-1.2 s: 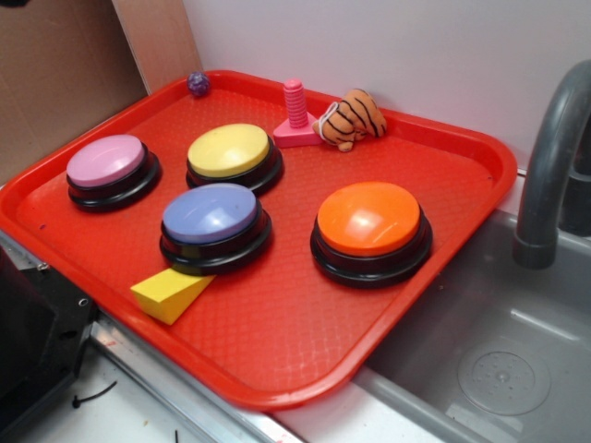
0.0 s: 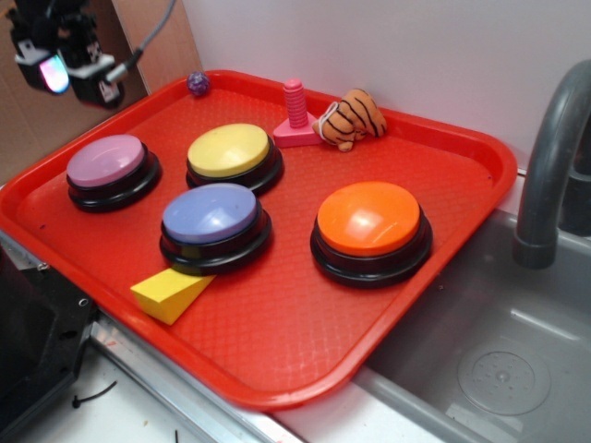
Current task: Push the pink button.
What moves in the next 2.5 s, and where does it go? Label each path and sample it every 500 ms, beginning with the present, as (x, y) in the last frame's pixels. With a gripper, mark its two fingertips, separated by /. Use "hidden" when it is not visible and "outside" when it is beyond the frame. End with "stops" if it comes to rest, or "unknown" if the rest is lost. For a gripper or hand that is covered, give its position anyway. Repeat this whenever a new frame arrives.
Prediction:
robot's right gripper: (62, 84)/(108, 95) (86, 144)/(126, 161) (99, 141)/(139, 160) (90, 87)/(139, 101) (82, 52)/(132, 65) (73, 24)/(124, 36)

